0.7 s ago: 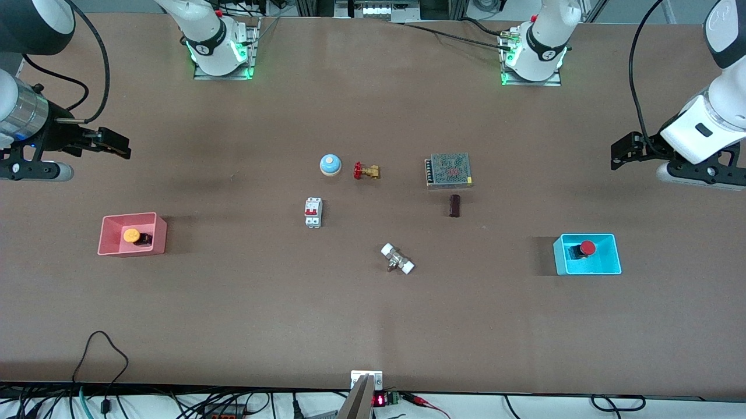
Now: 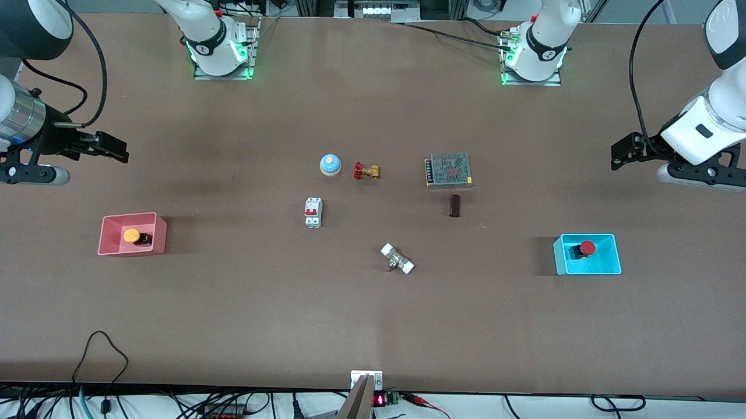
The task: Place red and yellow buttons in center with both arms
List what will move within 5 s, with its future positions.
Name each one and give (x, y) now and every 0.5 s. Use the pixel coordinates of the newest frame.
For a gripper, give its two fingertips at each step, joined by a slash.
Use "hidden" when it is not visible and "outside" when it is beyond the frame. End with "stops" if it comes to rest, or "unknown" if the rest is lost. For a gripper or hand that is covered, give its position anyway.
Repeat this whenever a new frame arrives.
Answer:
yellow push button: (136, 236) (136, 236) (136, 236) (136, 236) (136, 236) (136, 236) (133, 229) (129, 216) (124, 204) (166, 202) (230, 209)
robot's left gripper: (614, 167)/(660, 172) (614, 167)/(659, 173) (614, 167)/(660, 173) (608, 180)/(651, 185) (601, 226)/(639, 229) (583, 253)/(617, 255) (569, 251)/(600, 253) (575, 252)/(589, 253) (595, 256)/(609, 257) (517, 256)/(531, 256) (464, 257)/(476, 257)
robot's right gripper: (80, 157)/(124, 159) (88, 179)/(130, 180) (85, 212)/(123, 211) (101, 232)/(136, 231) (109, 238)/(142, 236) (116, 241)/(149, 239) (123, 241)/(147, 239) (129, 241)/(143, 240) (108, 224)/(123, 223) (174, 203)/(189, 202) (224, 219)/(238, 218)

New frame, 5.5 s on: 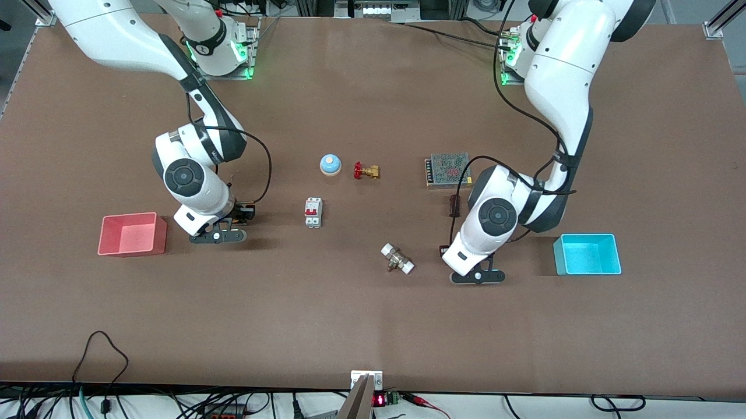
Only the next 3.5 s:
robot's left gripper: (452, 258)/(466, 258) (446, 253)/(477, 252) (491, 265)/(529, 262) (559, 223)/(604, 225) (625, 212)/(671, 217) (608, 181)/(652, 181) (609, 165)/(653, 166) (613, 162)/(659, 164)
robot's right gripper: (229, 220)/(243, 220) (230, 220)/(245, 220) (213, 227)/(245, 227) (131, 215)/(167, 222) (58, 164)/(101, 170) (63, 162)/(106, 168) stops

